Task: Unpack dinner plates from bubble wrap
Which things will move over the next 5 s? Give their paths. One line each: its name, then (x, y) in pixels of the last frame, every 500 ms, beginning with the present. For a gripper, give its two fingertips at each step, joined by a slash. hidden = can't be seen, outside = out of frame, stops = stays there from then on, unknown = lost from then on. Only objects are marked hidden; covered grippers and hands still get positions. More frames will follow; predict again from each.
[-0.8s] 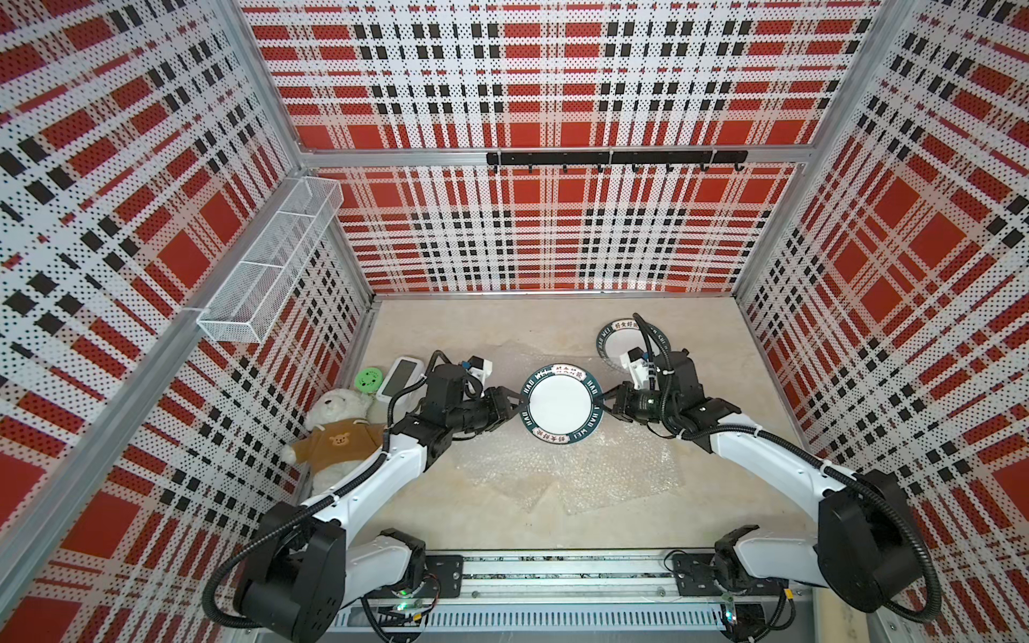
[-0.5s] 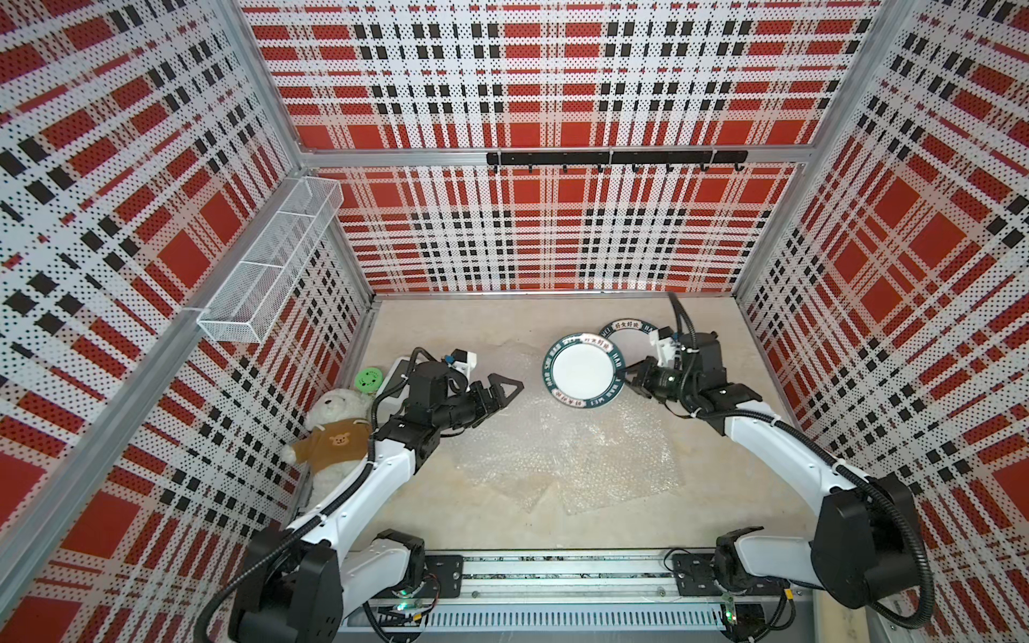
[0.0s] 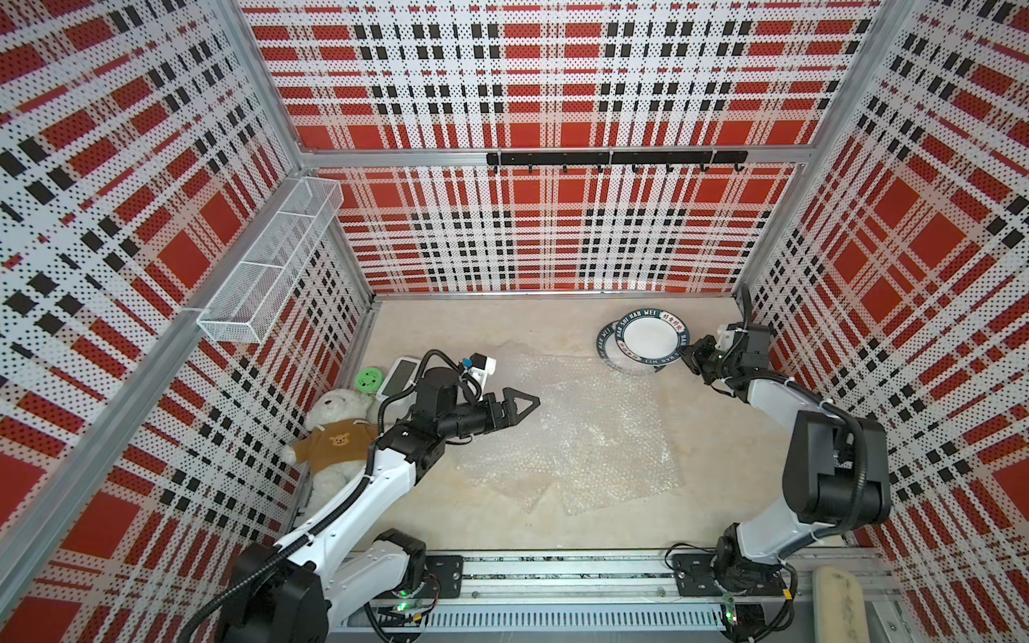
white plate with dark green rim: (651, 336) (643, 336) (641, 333) (641, 336) (639, 343) stops
robot's left gripper: (517, 410)/(539, 402) (523, 415)/(545, 408) (526, 416)/(549, 410) (528, 416)/(550, 409) (529, 415)/(551, 408) (530, 414)/(552, 406) (517, 410)/(538, 399) (502, 416)/(524, 402) (516, 428)/(546, 417) (517, 443)/(549, 433) (537, 455)/(572, 451)
robot's right gripper: (676, 348)/(677, 349) (669, 347)/(669, 348) (668, 342)/(668, 343) (668, 343)/(669, 344) (666, 350)/(666, 351) (660, 351)/(660, 352) (656, 346)/(663, 355) (665, 332)/(679, 347) (649, 398)/(665, 415) (647, 423)/(647, 424) (678, 400)/(678, 401)

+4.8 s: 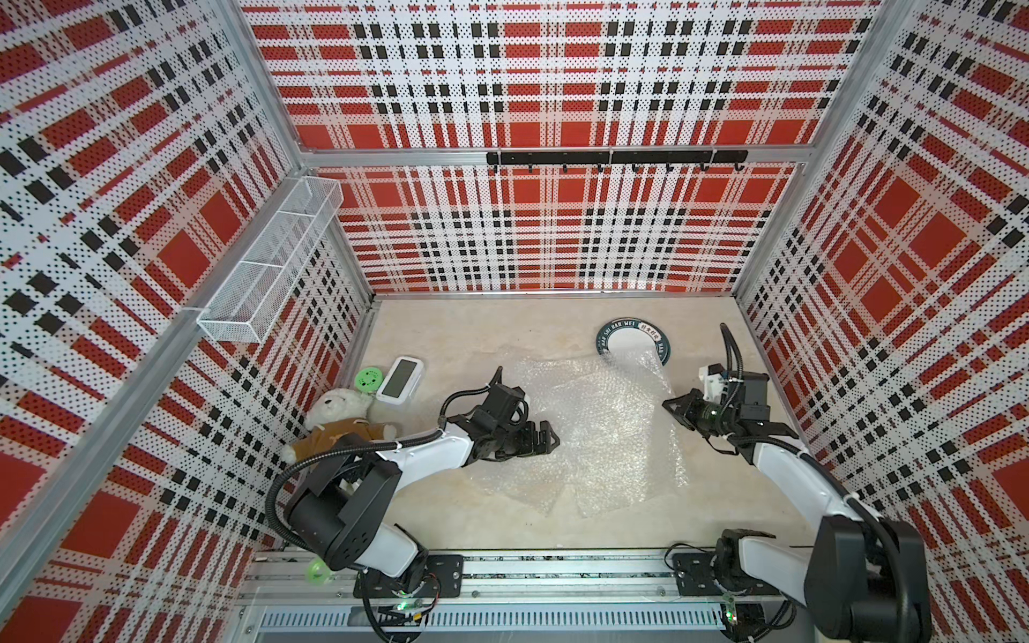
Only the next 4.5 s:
clear bubble wrap sheet: (603, 428) (585, 427) (566, 426) (547, 428) stops
robot's left gripper: (526, 449)/(559, 443) (553, 457)/(586, 451) (524, 424)/(555, 416) (482, 413)/(512, 401) (477, 413)/(506, 400) (470, 374)/(501, 363) (407, 383)/(450, 370) (402, 389)/(443, 382) (404, 378)/(445, 372) (409, 374)/(450, 370)
robot's right gripper: (663, 405)/(664, 405) (680, 403)/(680, 403) (625, 393)/(626, 394) (525, 386)/(526, 387) (497, 371)/(524, 382) (629, 312)/(664, 319) (693, 378)/(733, 389) (690, 383)/(731, 392) (681, 384)/(720, 389) (674, 371)/(713, 374)

